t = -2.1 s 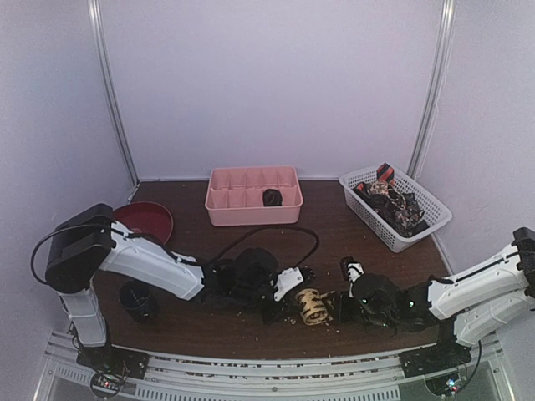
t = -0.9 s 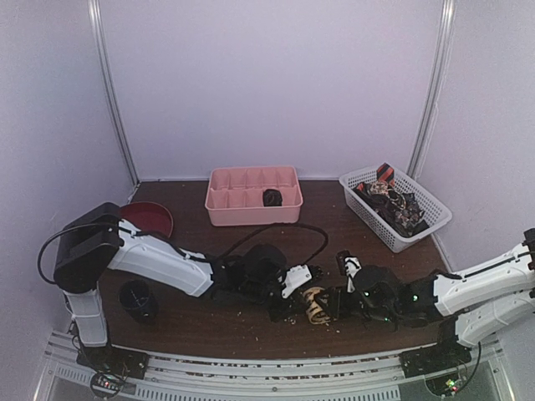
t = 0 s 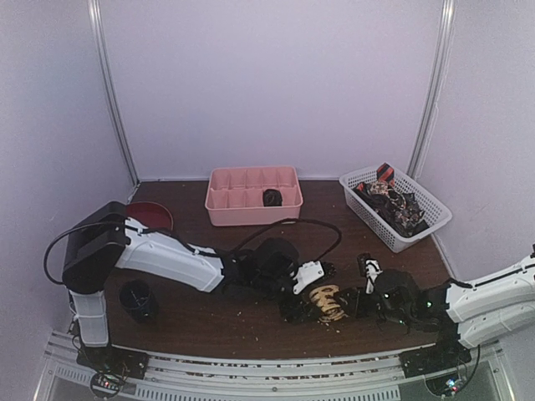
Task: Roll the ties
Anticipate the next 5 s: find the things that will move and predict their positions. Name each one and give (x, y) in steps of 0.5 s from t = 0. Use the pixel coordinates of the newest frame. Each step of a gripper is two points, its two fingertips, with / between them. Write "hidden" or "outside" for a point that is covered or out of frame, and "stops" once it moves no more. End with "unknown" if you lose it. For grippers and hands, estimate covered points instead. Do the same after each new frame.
yellow patterned tie: (328, 303) (331, 302) (333, 303) (333, 304) (325, 305) (321, 305) (319, 306) (319, 306) (318, 305) (310, 302) (310, 301)
left gripper: (322, 314)/(313, 296) (329, 316)/(319, 293) (332, 314)/(324, 294) (333, 310)/(328, 298) (324, 308)/(321, 299) (319, 309)/(316, 300) (317, 311)/(315, 301) (317, 312)/(314, 301) (315, 312)/(313, 300) (296, 305)/(294, 294) (287, 293)/(291, 288)
right gripper: (337, 301)/(334, 295) (342, 302)/(339, 296) (344, 302)/(340, 296) (344, 301)/(341, 295) (339, 302)/(335, 294) (328, 302)/(324, 295) (328, 305)/(323, 299) (327, 302)/(323, 295) (324, 302)/(320, 295) stops

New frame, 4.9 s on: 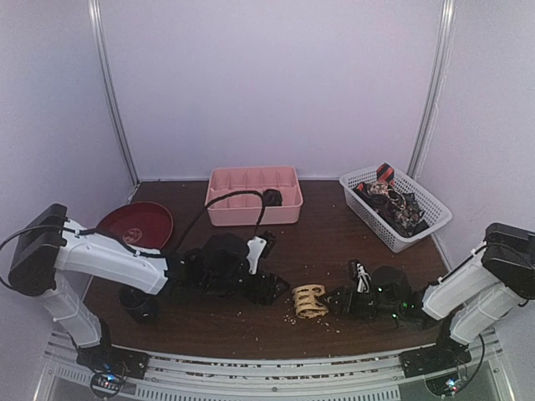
left gripper: (285, 292)/(289, 286) (295, 298)/(298, 293) (303, 297)/(306, 292) (307, 294)/(310, 289) (307, 294)/(310, 290) (304, 301)/(306, 296) (301, 304)/(303, 299) stops
right gripper: (320, 302)/(317, 297) (320, 301)/(317, 297) (319, 301)/(316, 297) (318, 301)/(315, 297) (318, 301)/(314, 297) (316, 303)/(313, 299) (320, 307)/(318, 300) (322, 309)/(320, 298) (313, 315)/(321, 307) (308, 320)/(322, 307) (306, 320)/(319, 303)

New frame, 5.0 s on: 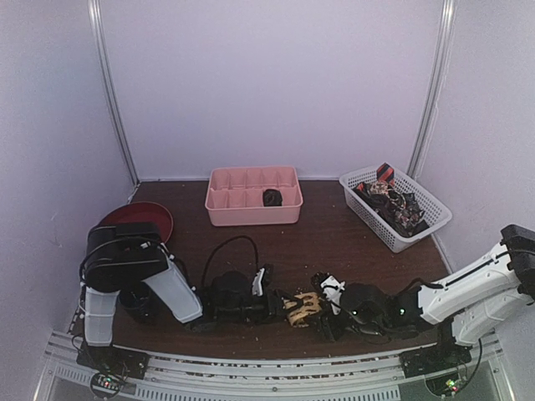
yellow patterned tie: (303, 309) (303, 308) (304, 310) (306, 312) (308, 313) (311, 314) (316, 322) (323, 327) (323, 324) (322, 321) (320, 319)
left gripper: (300, 305)/(303, 301) (301, 304)/(303, 299) (303, 306)/(305, 301) (305, 308)/(307, 304) (308, 310)/(310, 306) (313, 317)/(315, 311) (322, 330)/(310, 312) (328, 336)/(312, 318) (328, 333)/(312, 316) (327, 329)/(312, 315) (326, 325)/(312, 314)
right gripper: (306, 320)/(319, 302) (302, 318)/(317, 302) (304, 318)/(319, 303) (309, 314)/(315, 305) (317, 314)/(319, 308) (323, 317)/(324, 312) (333, 314)/(332, 309) (336, 321)/(336, 315) (333, 322)/(334, 315) (334, 321)/(334, 314) (336, 317)/(336, 311)

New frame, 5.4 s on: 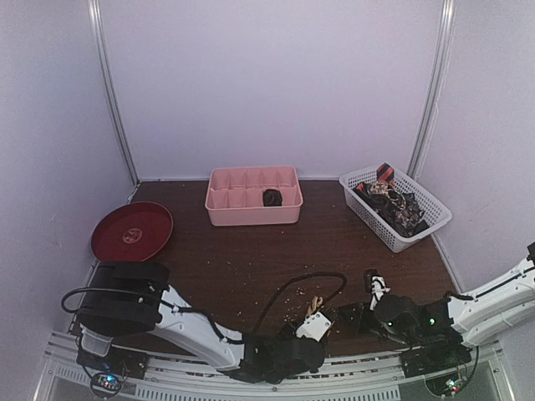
yellow patterned tie: (318, 317) (302, 293) (282, 247) hidden hidden hidden hidden hidden hidden (242, 174) (240, 182)
left gripper: (324, 321)/(313, 314) (308, 296)/(296, 291) (287, 251)/(276, 247) (261, 209)/(250, 206) (249, 191)/(239, 188) (247, 192)/(237, 189) (244, 196)/(234, 194) (245, 197)/(235, 194) (248, 189)/(238, 186) (250, 179)/(239, 176) (247, 187)/(236, 183)
right gripper: (339, 314)/(338, 309) (350, 304)/(348, 299) (351, 303)/(350, 298) (344, 302)/(342, 295) (338, 301)/(334, 294) stops

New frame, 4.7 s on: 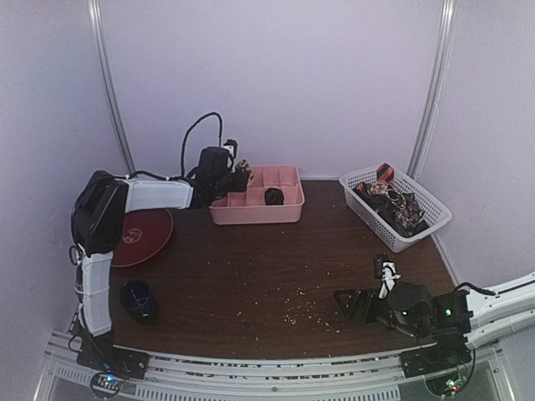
yellow patterned tie: (242, 174) (238, 187) (237, 191) hidden hidden hidden hidden hidden hidden hidden hidden
left gripper: (250, 175)/(239, 172) (246, 193)/(235, 189) (245, 196)/(234, 192) (246, 199)/(236, 196) (247, 200)/(237, 197) (248, 200)/(238, 197) (248, 200)/(238, 197) (248, 200)/(238, 197) (248, 200)/(238, 197) (248, 200)/(238, 197) (249, 208)/(239, 205)
right gripper: (337, 299)/(334, 292) (338, 299)/(335, 292) (339, 299)/(335, 292) (340, 298)/(336, 291) (341, 297)/(337, 290) (343, 289)/(339, 282) (346, 276)/(342, 269) (350, 248)/(346, 241) (313, 203)/(314, 195) (297, 198)/(301, 189) (301, 209)/(306, 199)

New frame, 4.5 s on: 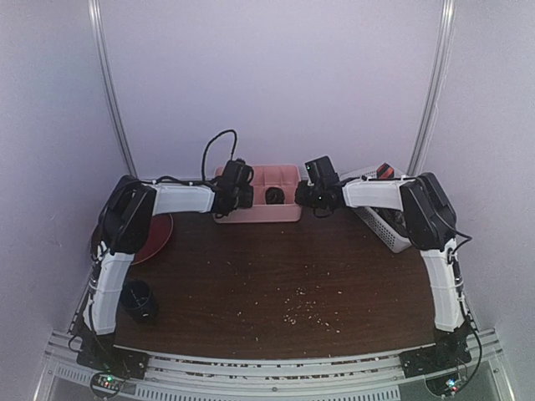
pink divided organizer box: (257, 194) (261, 202) (265, 211) (263, 215) stops
dark rolled tie: (275, 196) (279, 207) (283, 217) (282, 221) stops
left gripper: (248, 200)/(238, 197) (249, 209)/(239, 206) (250, 218)/(240, 215) (249, 222)/(239, 220) (250, 223)/(240, 220) (249, 224)/(239, 221) (248, 225)/(238, 222) (249, 224)/(238, 222) (249, 224)/(236, 221) (250, 223)/(231, 221) (249, 223)/(226, 221)
right gripper: (296, 198)/(300, 189) (302, 210)/(306, 200) (307, 222)/(313, 211) (307, 227)/(313, 216) stops

